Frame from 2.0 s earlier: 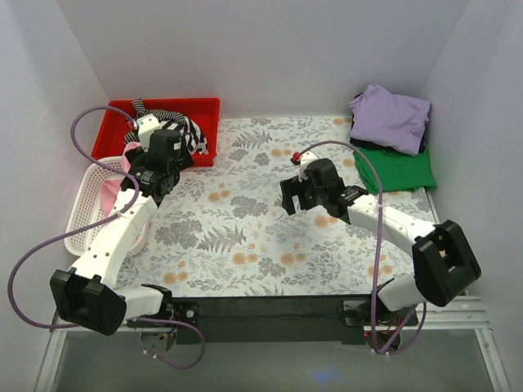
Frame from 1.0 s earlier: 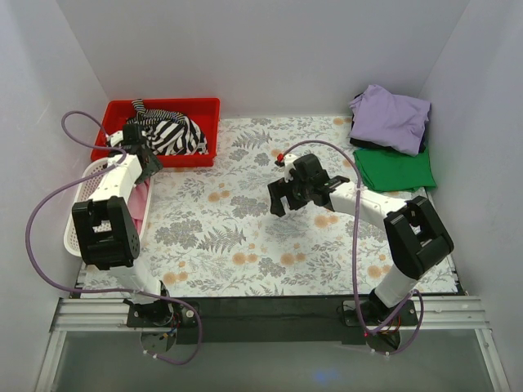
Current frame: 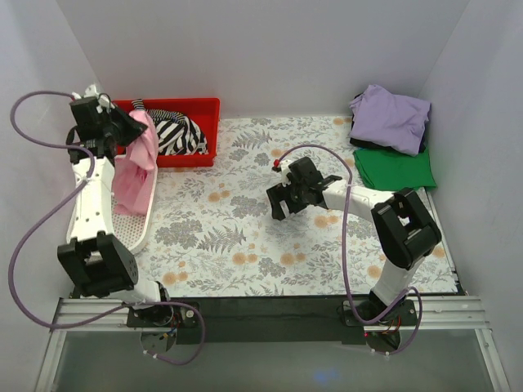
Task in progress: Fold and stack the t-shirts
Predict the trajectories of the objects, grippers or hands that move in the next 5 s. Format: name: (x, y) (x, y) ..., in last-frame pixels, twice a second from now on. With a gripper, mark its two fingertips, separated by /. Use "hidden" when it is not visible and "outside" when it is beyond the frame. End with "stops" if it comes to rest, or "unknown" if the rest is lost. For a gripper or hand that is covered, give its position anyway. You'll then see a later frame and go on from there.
pink t-shirt: (136, 167) (222, 159) (272, 231) (272, 231) (274, 230) (274, 226) (284, 222) (293, 225) stops
robot's left gripper: (145, 126)/(146, 125) (232, 159)/(233, 159) (242, 222)/(262, 222) (184, 184)/(208, 171) (175, 195)/(200, 178) (174, 196)/(198, 179) (183, 192)/(207, 177) (191, 192)/(215, 178) (207, 193)/(230, 181) (232, 194)/(251, 184) (240, 204)/(259, 194)
robot's right gripper: (273, 216)/(292, 205) (298, 189)/(324, 183) (307, 188)/(334, 182) (264, 222)/(282, 207) (231, 248)/(244, 227) (252, 236)/(252, 236) (322, 196)/(322, 196) (326, 210)/(353, 206) (304, 194)/(328, 189) (302, 187)/(325, 184) (305, 195)/(322, 193)

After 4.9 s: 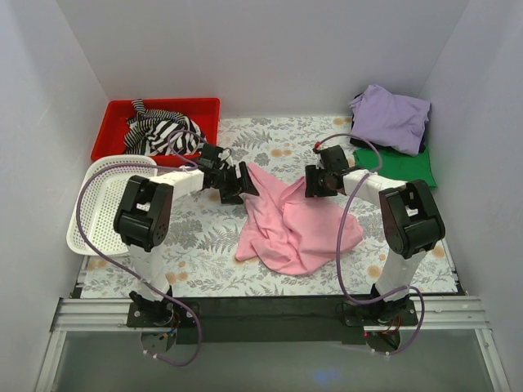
pink t-shirt: (293, 225) (292, 221) (288, 221) (282, 224) (280, 225) (280, 225) (280, 225) (278, 225) (288, 226) (292, 235) (280, 256)
robot's left gripper: (244, 202)/(259, 194) (251, 199)/(252, 198) (204, 187)/(206, 186) (185, 238)/(210, 229) (221, 195)/(243, 187) (218, 197)/(240, 191) (224, 214)/(237, 211) (233, 185)/(235, 185) (171, 105)/(173, 105) (139, 174)/(141, 175) (193, 174)/(194, 173)
robot's right gripper: (306, 195)/(319, 194) (319, 191)/(319, 191) (364, 180)/(364, 180) (366, 197)/(366, 197) (356, 199)/(356, 199) (350, 197)/(350, 197) (349, 196)/(349, 196) (353, 195)/(353, 195) (392, 168)/(392, 168) (454, 175)/(454, 175) (391, 169)/(391, 169)

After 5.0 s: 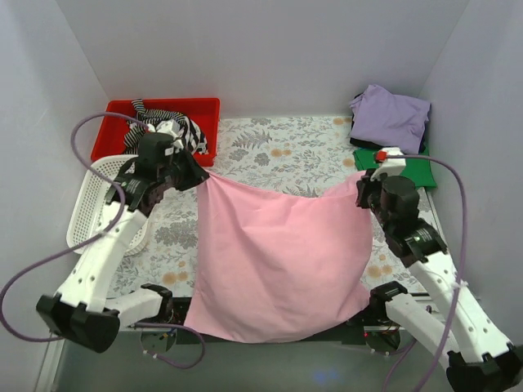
pink t-shirt: (279, 257) (278, 225) (277, 224) (277, 223) (276, 221) (274, 222) (277, 229) stops
robot's left gripper: (207, 174)/(208, 173) (214, 155)/(216, 155) (209, 163)/(219, 160) (215, 161)/(225, 158) (231, 198)/(239, 195) (218, 199)/(226, 195) (212, 220)/(221, 216) (201, 178)/(211, 174) (185, 202)/(197, 195) (189, 203)/(206, 192) (188, 192)/(190, 191)
robot's right gripper: (359, 181)/(359, 181) (343, 147)/(343, 147) (328, 148)/(345, 146) (335, 154)/(355, 154) (327, 205)/(339, 204) (334, 212)/(349, 212) (338, 206)/(353, 207) (330, 174)/(347, 174) (328, 177)/(344, 177) (327, 181)/(344, 180) (334, 186)/(351, 185)

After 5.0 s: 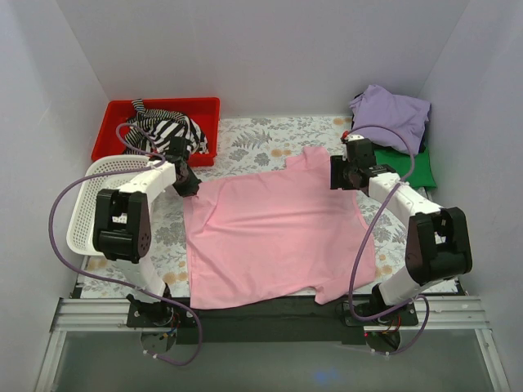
robot's left gripper: (193, 194)/(194, 193) (171, 195)/(181, 187) (166, 194)/(178, 185) (170, 190)/(181, 181) (177, 189)/(180, 186) (176, 189)/(183, 183) (172, 189)/(185, 178) (173, 186)/(179, 182) (179, 183)/(181, 182) (184, 174)/(186, 173) (190, 184)/(192, 183)
robot's right gripper: (333, 184)/(350, 183) (334, 186)/(351, 185) (309, 157)/(324, 157) (301, 148)/(313, 146) (307, 145)/(307, 145) (310, 146)/(310, 146) (311, 145)/(311, 145) (310, 145)/(310, 145) (313, 143)/(313, 143) (324, 124)/(324, 124) (327, 160)/(327, 160)

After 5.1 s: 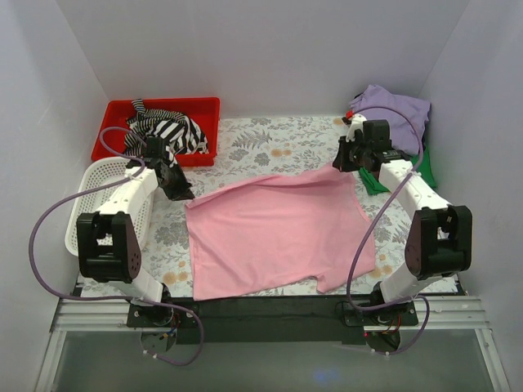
robot's left gripper: (192, 197)/(194, 196) (184, 212)/(185, 211) (182, 220)/(186, 218) (185, 203)/(192, 199) (218, 209)/(225, 206) (222, 211)/(228, 207) stops
robot's right gripper: (334, 164)/(334, 164) (344, 189)/(344, 189) (348, 198)/(353, 198) (341, 183)/(352, 184) (321, 189)/(329, 190) (319, 203)/(326, 203) (317, 220)/(323, 219) (323, 221)/(333, 220) (318, 201)/(327, 200) (309, 197)/(319, 195) (316, 213)/(326, 211)

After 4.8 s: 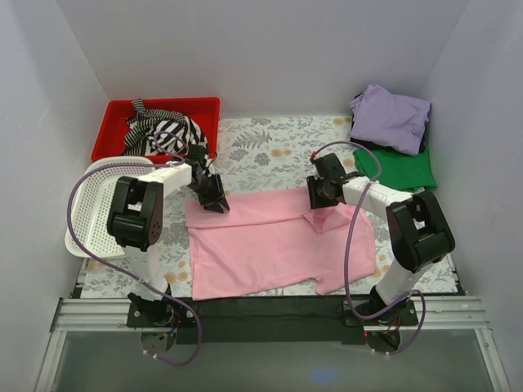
robot's left gripper: (222, 211)/(228, 209) (222, 211)/(229, 208) (222, 211)/(228, 209) (217, 210)/(237, 201) (217, 210)/(237, 201) (215, 210)/(236, 201) (212, 208)/(234, 198) (211, 204)/(234, 194) (210, 203)/(233, 194) (206, 203)/(230, 195) (205, 203)/(229, 194)
robot's right gripper: (312, 206)/(321, 204) (320, 222)/(330, 221) (330, 245)/(340, 245) (319, 203)/(331, 203) (318, 213)/(329, 212) (321, 245)/(331, 245) (311, 204)/(323, 203) (304, 231)/(315, 230) (297, 208)/(309, 206) (295, 223)/(307, 221) (294, 214)/(307, 212)

